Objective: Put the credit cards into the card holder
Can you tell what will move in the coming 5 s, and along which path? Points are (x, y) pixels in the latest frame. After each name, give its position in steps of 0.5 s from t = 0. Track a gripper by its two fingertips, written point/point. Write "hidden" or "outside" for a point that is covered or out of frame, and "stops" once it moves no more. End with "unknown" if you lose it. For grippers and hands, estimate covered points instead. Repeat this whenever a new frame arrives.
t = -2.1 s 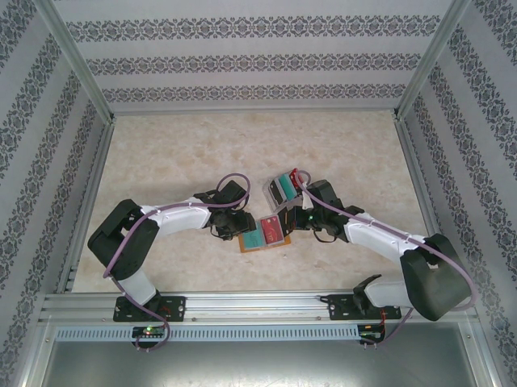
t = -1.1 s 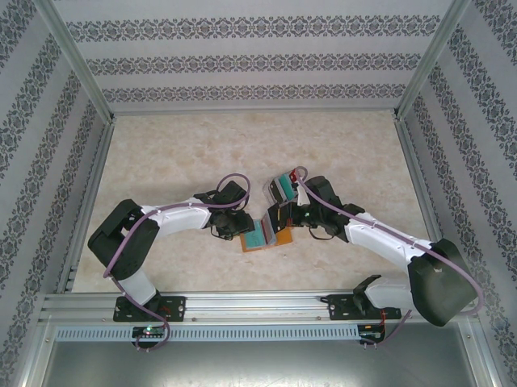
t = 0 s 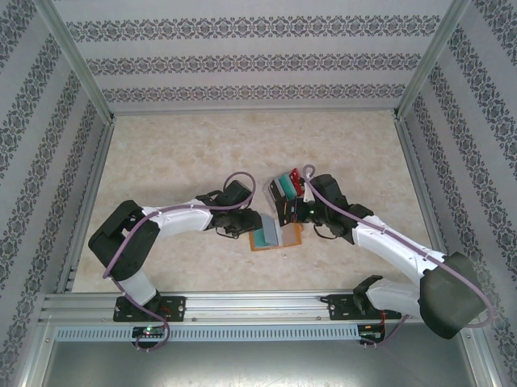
black credit card: (284, 211) (290, 218) (296, 216) (294, 221) (292, 222) (293, 223) stops
robot's left gripper: (249, 230)/(259, 227) (265, 223)/(276, 221) (252, 225)/(265, 223) (249, 231)/(261, 229) stops
robot's right gripper: (287, 209)/(287, 209) (293, 215)/(293, 215) (299, 214)/(299, 214) (298, 219)/(298, 219) stops

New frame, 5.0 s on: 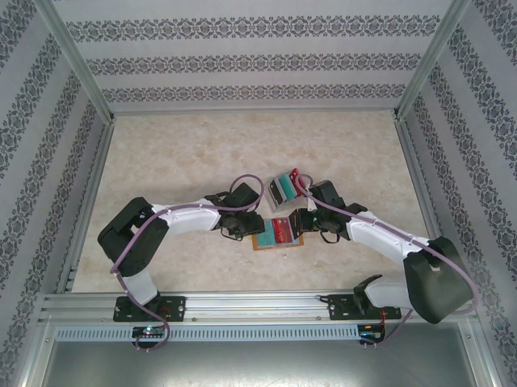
black credit card: (296, 223) (300, 223) (296, 223) (290, 221) (283, 219) (276, 220) (269, 224) stops
robot's left gripper: (251, 233)/(261, 231) (251, 233)/(261, 231) (251, 233)/(261, 231) (251, 233)/(260, 231) (251, 233)/(260, 231) (244, 230)/(254, 228) (244, 230)/(245, 229) (234, 229)/(242, 227) (240, 235)/(248, 232) stops
robot's right gripper: (298, 221)/(298, 221) (302, 221)/(302, 221) (299, 221)/(299, 221) (294, 218)/(294, 218) (286, 220)/(286, 220) (276, 219)/(276, 219) stops

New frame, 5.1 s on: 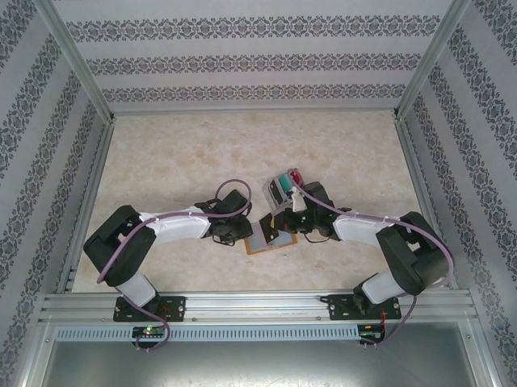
black credit card: (269, 227) (270, 229) (269, 230) (265, 232) (261, 234) (264, 235) (258, 236) stops
robot's left gripper: (242, 235)/(248, 233) (242, 235)/(248, 233) (242, 235)/(248, 233) (242, 235)/(249, 233) (241, 235)/(249, 233) (242, 235)/(249, 232) (243, 233)/(250, 231) (243, 232)/(250, 229) (242, 232)/(250, 230) (241, 232)/(249, 229) (233, 208)/(246, 204)
robot's right gripper: (272, 225)/(272, 225) (275, 226)/(275, 226) (273, 229)/(273, 229) (268, 231)/(268, 231) (262, 232)/(265, 233) (266, 233)/(271, 233) (261, 234)/(263, 234) (256, 233)/(262, 234) (261, 232)/(265, 233) (262, 232)/(267, 232) (298, 178)/(315, 179)

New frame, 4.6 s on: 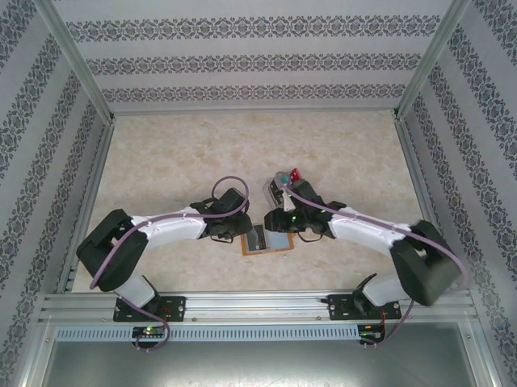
orange card holder: (267, 237) (267, 237) (267, 237) (267, 237) (267, 237) (267, 237) (269, 237) (270, 237) (274, 235) (280, 234) (281, 234)
robot's left gripper: (238, 230)/(247, 227) (234, 203)/(249, 197) (244, 192)/(260, 183) (232, 215)/(249, 205) (234, 233)/(251, 223) (243, 233)/(257, 224) (241, 231)/(255, 222) (244, 232)/(255, 225) (262, 223)/(271, 217) (275, 221)/(283, 215) (275, 221)/(284, 215)
robot's right gripper: (266, 225)/(273, 225) (301, 170)/(318, 173) (286, 173)/(300, 172) (294, 202)/(310, 201) (286, 229)/(302, 227) (289, 232)/(300, 231) (291, 231)/(297, 231) (291, 231)/(295, 231) (291, 231)/(295, 231) (296, 230)/(303, 231) (299, 230)/(304, 230)

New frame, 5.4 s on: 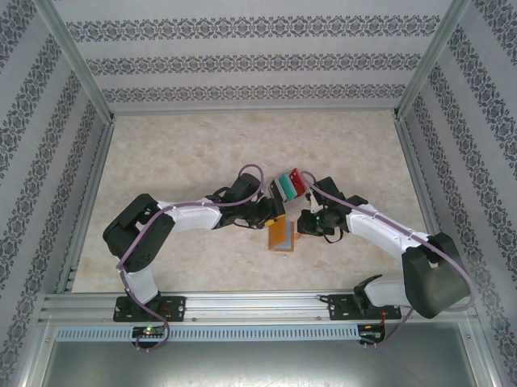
robot's left gripper: (277, 220)/(285, 214) (276, 223)/(284, 217) (281, 226)/(282, 225) (282, 227)/(282, 226) (281, 226)/(282, 226) (276, 225)/(276, 225) (265, 230)/(270, 228) (265, 232)/(269, 231) stops
robot's right gripper: (300, 229)/(303, 230) (302, 231)/(302, 231) (297, 226)/(297, 226) (288, 231)/(288, 231) (285, 231)/(285, 231) (281, 229)/(281, 229) stops

